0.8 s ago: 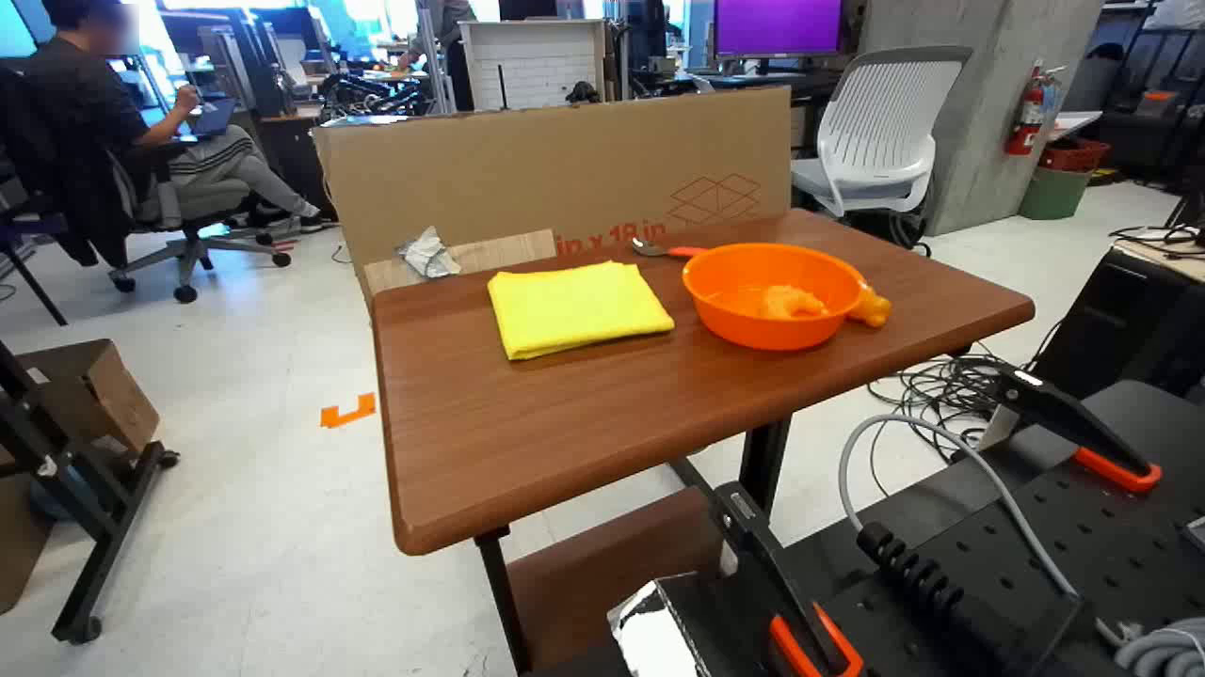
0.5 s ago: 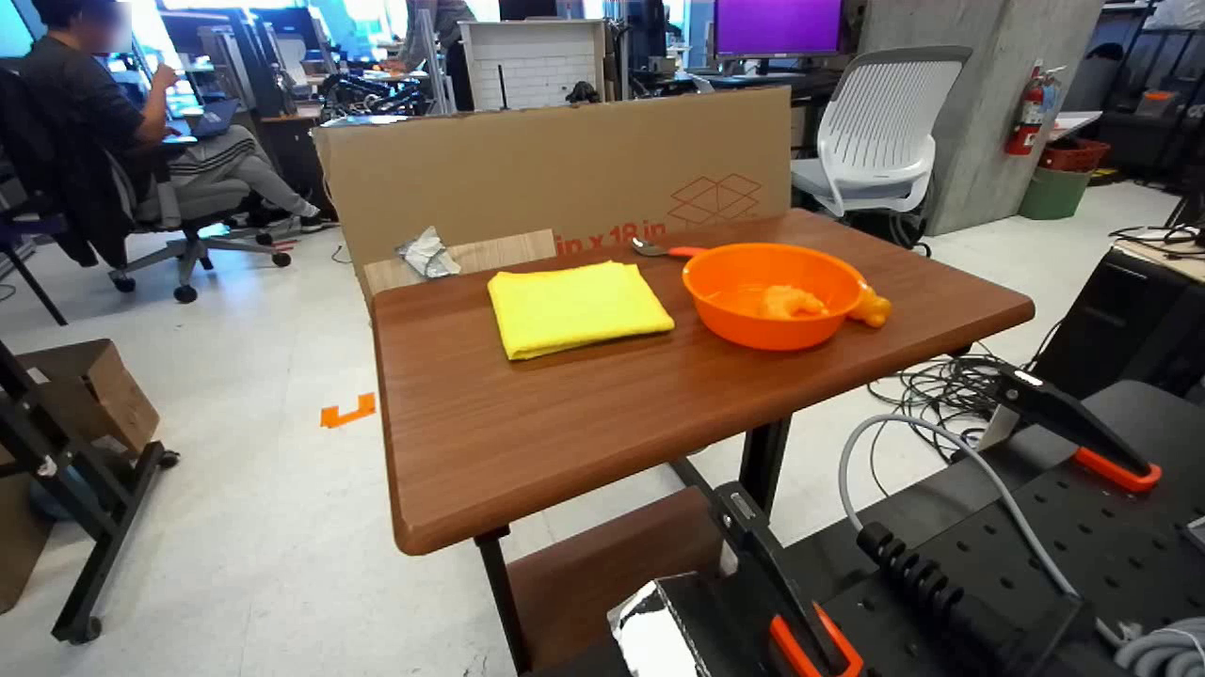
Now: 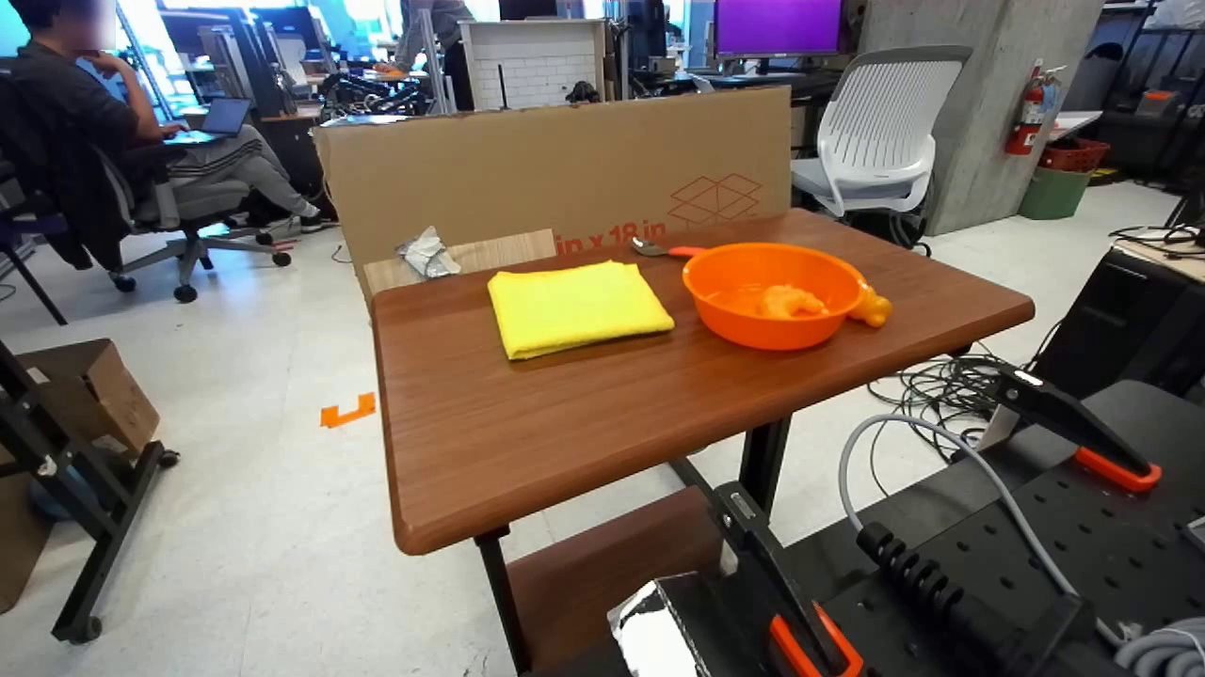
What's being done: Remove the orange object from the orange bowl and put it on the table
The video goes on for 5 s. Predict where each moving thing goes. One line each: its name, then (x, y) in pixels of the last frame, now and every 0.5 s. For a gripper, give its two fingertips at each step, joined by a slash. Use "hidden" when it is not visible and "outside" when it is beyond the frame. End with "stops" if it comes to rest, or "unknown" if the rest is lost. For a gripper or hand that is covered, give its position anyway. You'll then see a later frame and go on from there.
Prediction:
gripper: outside outside outside (818, 93)/(686, 67) (805, 181)/(694, 162) (823, 231)/(718, 219) (834, 256)/(731, 246) (835, 283)/(735, 277) (831, 299)/(735, 293) (798, 308)/(749, 305) (788, 305)/(753, 304)

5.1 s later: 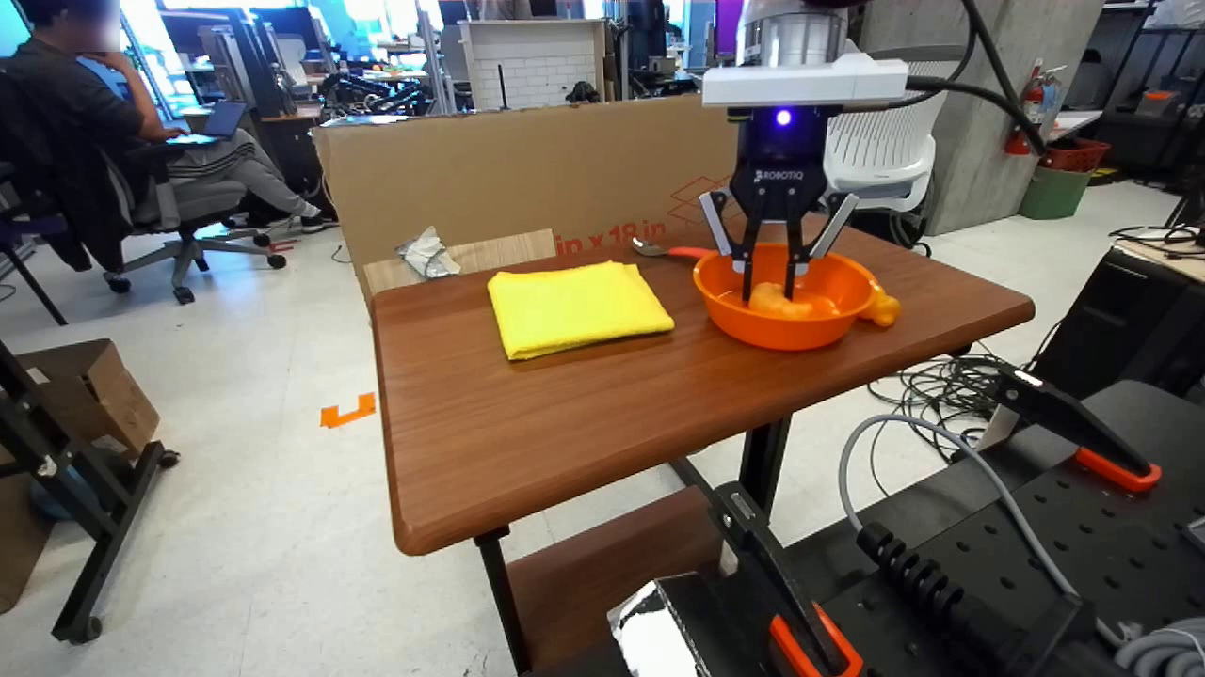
orange plush toy: (780, 301) (781, 243) (806, 145) (823, 118) (827, 155) (821, 202) (796, 232) (786, 241) stops
gripper: (787, 302)/(752, 301) (788, 244)/(751, 242) (815, 147)/(777, 144) (831, 118)/(796, 115) (843, 158)/(811, 155) (831, 205)/(803, 202) (802, 238)/(775, 236) (799, 240)/(756, 237) (809, 228)/(741, 222) (803, 177)/(734, 168) (798, 164)/(726, 155)

